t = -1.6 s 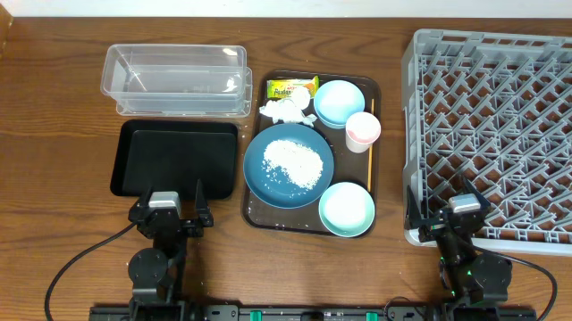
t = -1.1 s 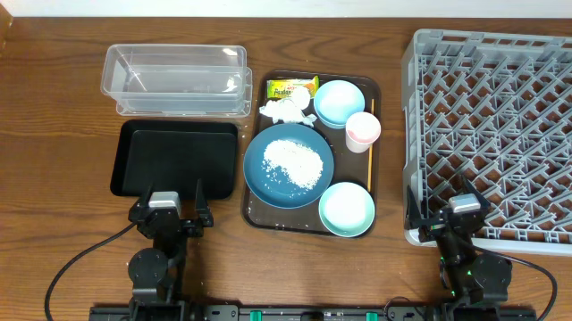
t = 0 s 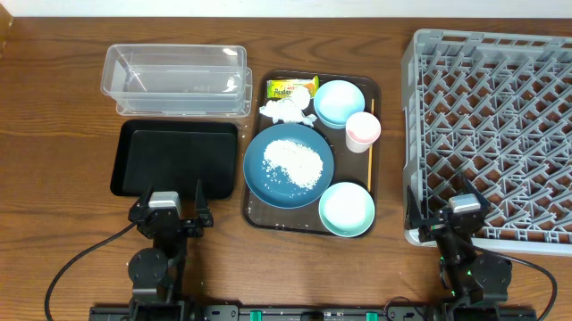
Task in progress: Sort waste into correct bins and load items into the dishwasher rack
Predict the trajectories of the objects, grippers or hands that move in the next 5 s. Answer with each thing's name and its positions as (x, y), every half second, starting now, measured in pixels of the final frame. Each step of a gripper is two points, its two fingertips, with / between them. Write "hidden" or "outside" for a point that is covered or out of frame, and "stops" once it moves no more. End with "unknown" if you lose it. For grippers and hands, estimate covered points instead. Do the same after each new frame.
left gripper: (150, 183)/(199, 180) (168, 177)/(215, 184) (185, 171)/(230, 187) (212, 168)/(241, 185) (250, 152)/(259, 165) (283, 140)/(292, 157) (306, 156)/(321, 167) (321, 166)/(340, 173) (324, 166)/(342, 173) (326, 167)/(339, 172) (327, 168)/(334, 170)

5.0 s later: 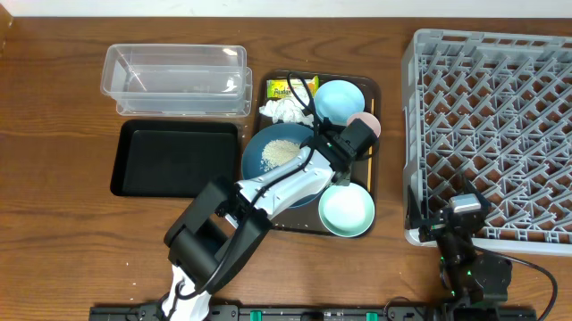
dark blue plate: (287, 166) (285, 163) (277, 157) (254, 142) (236, 144) (222, 145) (213, 144) (205, 143) (192, 145) (178, 148) (179, 147)
pile of white rice: (291, 163) (290, 161) (280, 156) (248, 145) (226, 151) (209, 157) (201, 160) (193, 164) stops
left gripper: (327, 168)/(334, 170) (326, 166)/(333, 169) (318, 161)/(325, 164) (295, 145)/(302, 148) (263, 133)/(270, 135) (237, 123)/(244, 126) (221, 120)/(227, 123) (204, 116)/(209, 120) (185, 118)/(190, 121) (164, 122)/(169, 126) (168, 123)/(172, 127)

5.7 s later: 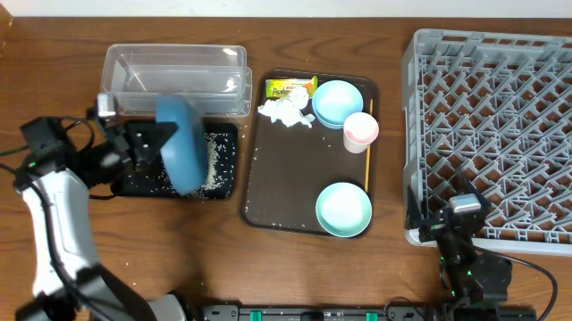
dark blue plate: (181, 144) (255, 153) (269, 151) (278, 159) (284, 168) stops
left gripper: (173, 125)/(177, 128) (275, 150)/(281, 154) (303, 159)/(310, 163) (317, 168)/(324, 172) (318, 173)/(329, 177) (311, 159)/(325, 165) (299, 136)/(317, 142) (287, 113)/(308, 120) (282, 107)/(304, 114) (283, 110)/(303, 116) (288, 112)/(299, 115)

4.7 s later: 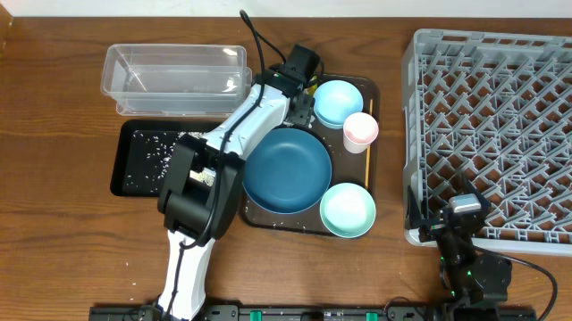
crumpled white napkin: (290, 113) (293, 113) (299, 103) (261, 75) (221, 85) hidden (205, 95) stops
left gripper: (283, 111)/(303, 117) (290, 112)/(296, 114) (293, 102)/(300, 104) (255, 76)/(262, 77) (215, 73)/(235, 76) (249, 86)/(274, 92) (272, 103)/(295, 110) (275, 107)/(295, 113) (276, 105)/(296, 111) stops

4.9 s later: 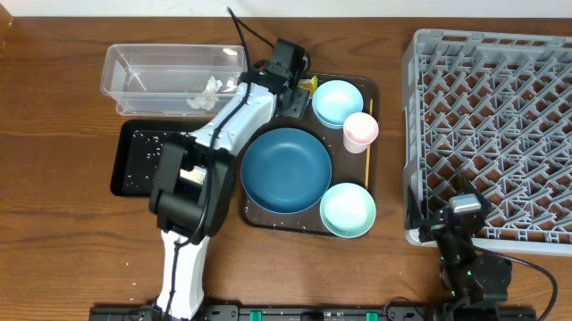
crumpled white napkin: (284, 103) (284, 103) (284, 103) (291, 105) (295, 93) (245, 48) (226, 73) hidden (223, 78) stops
left gripper: (277, 102)/(297, 109) (276, 104)/(296, 110) (283, 106)/(290, 109) (284, 105)/(290, 108) (285, 95)/(291, 97) (237, 55)/(243, 57) (205, 70)/(227, 74) (251, 80)/(275, 85) (267, 83)/(289, 89) (208, 89)/(229, 87) (136, 99)/(155, 87)

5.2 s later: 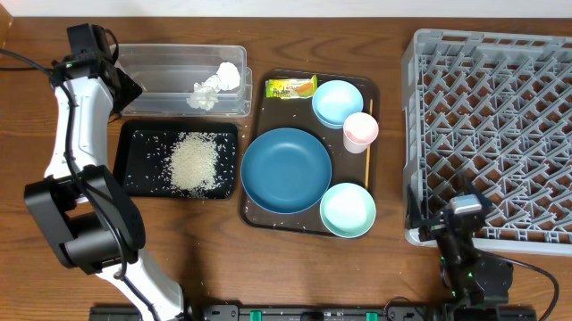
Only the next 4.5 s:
dark blue plate: (286, 170) (286, 170) (286, 170) (286, 170) (286, 170) (286, 170) (286, 170) (287, 165) (290, 151) (292, 137)
right gripper: (409, 186)/(465, 177) (385, 201)/(433, 175) (400, 206)/(468, 184) (372, 139)/(416, 89) (315, 131)/(342, 73) (240, 163)/(254, 109) (243, 190)/(257, 160) (247, 199)/(260, 185) (251, 180)/(261, 169) (256, 161)/(263, 154)

